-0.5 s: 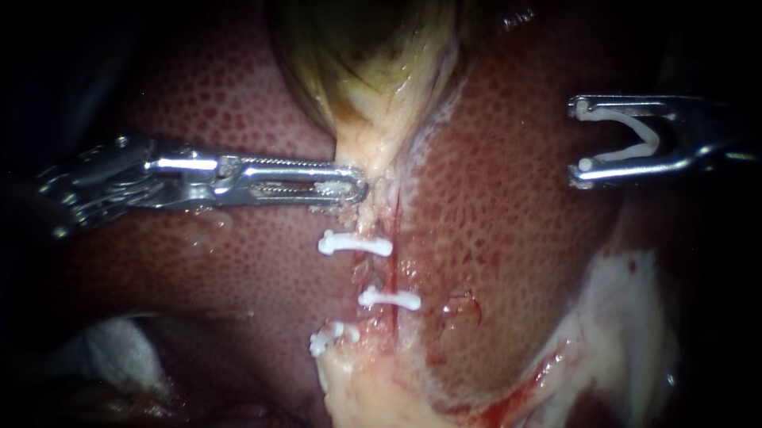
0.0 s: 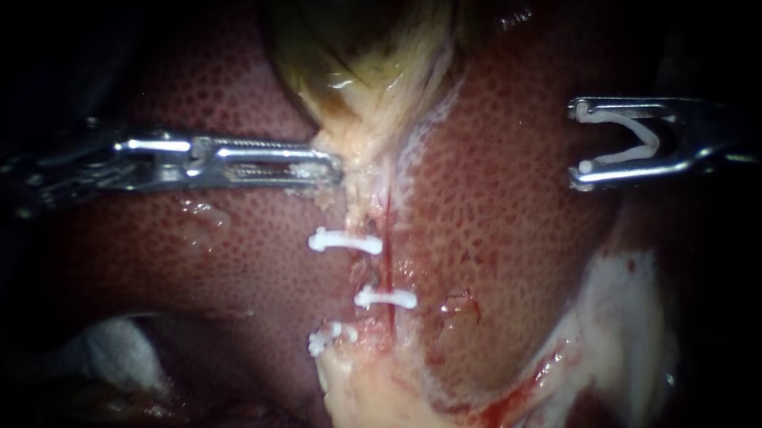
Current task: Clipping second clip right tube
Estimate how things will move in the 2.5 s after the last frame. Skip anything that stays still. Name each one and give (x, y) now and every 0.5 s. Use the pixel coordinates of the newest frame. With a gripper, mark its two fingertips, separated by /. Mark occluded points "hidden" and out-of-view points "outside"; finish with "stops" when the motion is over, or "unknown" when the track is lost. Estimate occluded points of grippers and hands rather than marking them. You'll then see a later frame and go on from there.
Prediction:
white surgical clip: (620, 138) (599, 146) (535, 189) (427, 267) (399, 279) (371, 292)
left gripper: (341, 163)/(342, 174) (297, 132)/(298, 143) (271, 114)/(273, 126) (274, 117)/(275, 129) stops
right gripper: (571, 107)/(573, 180) (552, 115)/(550, 187) (493, 160)/(489, 227) (392, 244)/(388, 302) (365, 260)/(361, 312) (338, 277)/(334, 322)

